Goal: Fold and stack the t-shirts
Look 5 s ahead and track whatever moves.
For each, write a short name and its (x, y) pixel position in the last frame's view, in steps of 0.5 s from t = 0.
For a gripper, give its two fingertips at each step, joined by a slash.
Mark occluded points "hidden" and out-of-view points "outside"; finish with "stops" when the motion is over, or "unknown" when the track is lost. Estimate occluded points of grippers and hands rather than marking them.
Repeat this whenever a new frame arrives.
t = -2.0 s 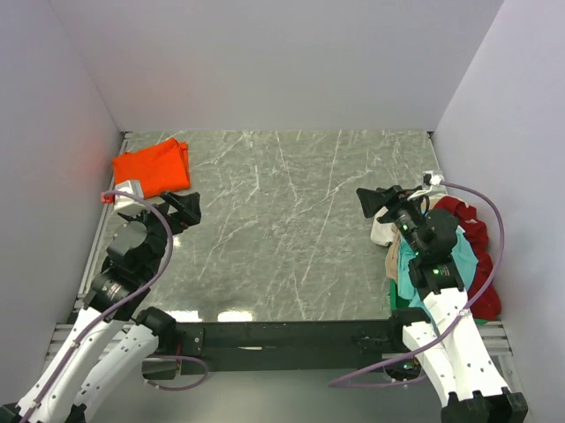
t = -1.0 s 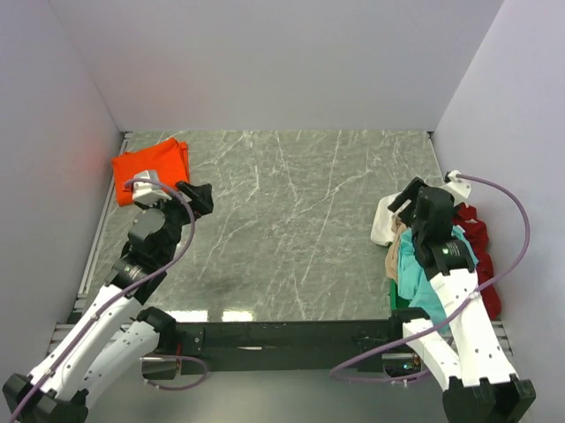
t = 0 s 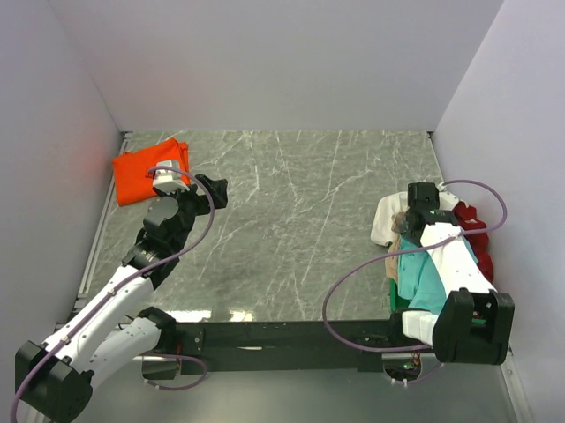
turquoise t-shirt: (431, 271) (430, 269) (417, 254) (352, 200) (284, 208) (279, 220) (279, 220) (279, 220) (279, 220) (286, 218) (284, 225)
robot's left gripper: (197, 185)/(225, 179) (196, 187)/(225, 181) (190, 187)/(218, 181) (181, 191)/(210, 184) (176, 194)/(205, 186) (190, 197)/(219, 190) (231, 205)/(256, 200) (255, 208)/(277, 202) (272, 210)/(275, 209) (258, 184)/(258, 184) (232, 178)/(232, 178)
robot's right gripper: (407, 234)/(423, 245) (419, 236)/(419, 236) (417, 203)/(417, 203) (353, 153)/(353, 153) (305, 145)/(311, 145) (304, 185)/(325, 187) (306, 200)/(326, 201) (302, 205)/(318, 206) (309, 204)/(309, 204) (323, 187)/(323, 187) (325, 181)/(325, 181)

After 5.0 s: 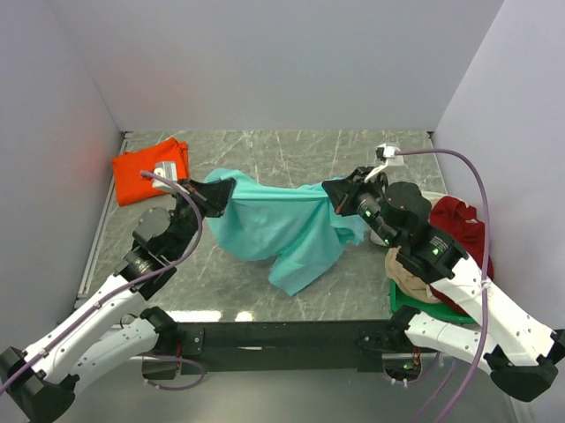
turquoise t-shirt: (284, 225) (308, 200) (300, 196) (299, 196) (299, 196) (299, 196) (299, 195) (295, 194) (294, 194) (287, 193) (260, 191)
robot's left gripper: (232, 178)/(232, 178) (226, 179)/(250, 174) (213, 200)/(230, 194) (222, 214)/(230, 210) (226, 211)/(234, 208) (230, 209)/(230, 209) (207, 193)/(207, 193) (199, 198)/(199, 198) (198, 199)/(198, 199) (196, 200)/(196, 200) (162, 167)/(162, 167)
robot's right gripper: (325, 181)/(325, 181) (326, 139)/(339, 143) (313, 190)/(329, 192) (309, 191)/(325, 193) (309, 192)/(325, 193) (308, 194)/(324, 195) (296, 237)/(312, 235) (293, 255)/(306, 253) (289, 261)/(299, 260) (294, 258)/(294, 258) (348, 187)/(348, 187)

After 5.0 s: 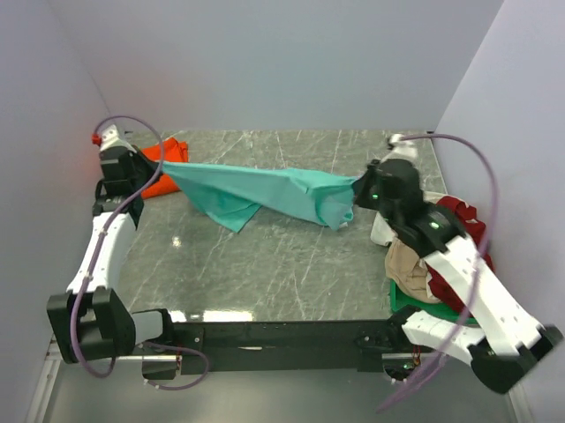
turquoise t-shirt: (258, 191) (264, 192) (278, 183) (293, 146) (298, 204) (279, 222) (280, 152) (305, 194) (298, 220) (279, 238) (275, 241)
robot's left gripper: (159, 165)/(159, 165) (149, 154)/(149, 154) (162, 139)/(162, 139) (131, 112)/(131, 112) (152, 111)/(152, 111) (181, 158)/(181, 158) (161, 147)/(161, 147) (129, 137)/(129, 137) (182, 150)/(185, 148) (205, 166)/(220, 158) (205, 202)/(222, 193)
robot's right gripper: (353, 184)/(353, 184) (381, 170)/(381, 170) (362, 123)/(362, 123) (437, 99)/(437, 99) (413, 74)/(413, 74) (346, 116)/(346, 116) (396, 111)/(396, 111) (468, 98)/(468, 98) (362, 76)/(363, 76) (332, 166)/(350, 171) (320, 183)/(337, 187)

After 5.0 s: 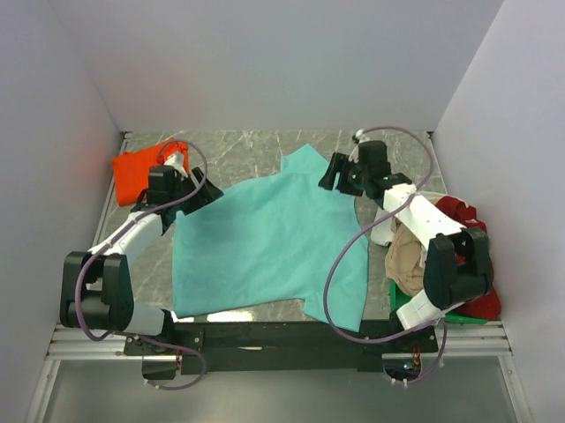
turquoise t-shirt: (275, 241) (275, 241) (276, 240) (281, 233) (284, 225) (285, 216) (285, 208) stops
robot's left gripper: (205, 202)/(222, 193) (201, 216)/(219, 207) (203, 220)/(221, 211) (213, 210)/(231, 202) (220, 196)/(238, 188) (224, 186)/(241, 177) (225, 178)/(243, 170) (213, 179)/(232, 171) (184, 232)/(200, 223) (177, 245)/(185, 239) (176, 251)/(183, 245)
robot's right gripper: (320, 183)/(337, 187) (306, 206)/(321, 208) (305, 215)/(320, 218) (315, 210)/(329, 214) (321, 205)/(335, 210) (321, 192)/(335, 198) (322, 182)/(335, 189) (325, 167)/(338, 172) (327, 188)/(340, 193) (326, 193)/(338, 198) (326, 194)/(338, 199)

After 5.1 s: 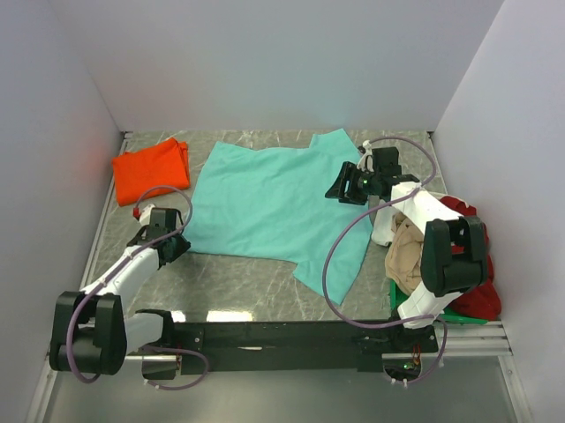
robot's left gripper: (178, 251)/(184, 246) (180, 251)/(186, 246) (185, 245)/(185, 245) (182, 239)/(182, 239) (186, 238)/(186, 238) (187, 236)/(187, 236) (189, 236)/(189, 236) (190, 236)/(190, 236) (186, 235)/(186, 235) (187, 239)/(187, 239) (194, 232)/(194, 232)
robot's right gripper: (326, 195)/(338, 199) (327, 195)/(339, 199) (328, 195)/(340, 199) (302, 214)/(315, 214) (323, 282)/(336, 281) (334, 301)/(345, 302) (334, 302)/(342, 302) (339, 303)/(339, 303) (343, 309)/(343, 309) (343, 300)/(343, 300) (341, 260)/(341, 260)

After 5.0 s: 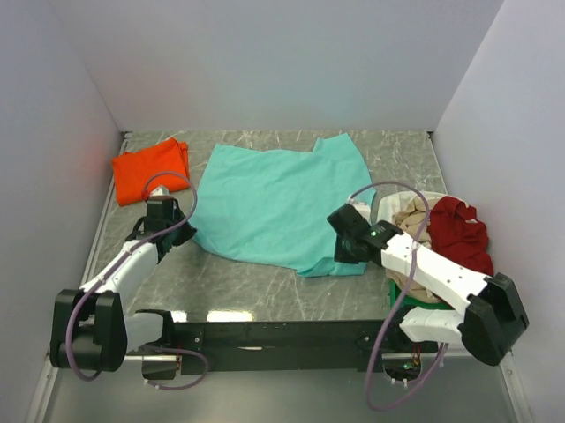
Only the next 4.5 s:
turquoise t-shirt: (286, 206) (286, 199) (285, 194) (284, 191) (284, 190) (284, 190) (284, 190) (284, 194) (284, 199) (278, 212)
robot's left gripper: (194, 230)/(194, 230) (199, 215)/(199, 215) (197, 202)/(197, 202) (193, 197)/(193, 197) (196, 192)/(196, 192) (186, 189)/(205, 176) (208, 191)/(228, 181) (220, 205)/(238, 195) (216, 215)/(234, 204) (205, 234)/(224, 222)
robot's right gripper: (341, 257)/(341, 257) (343, 219)/(343, 219) (348, 200)/(348, 200) (352, 192)/(352, 192) (354, 187)/(354, 187) (343, 171)/(362, 174) (329, 203)/(346, 207) (322, 221)/(337, 225) (320, 237)/(335, 241) (310, 254)/(325, 258)

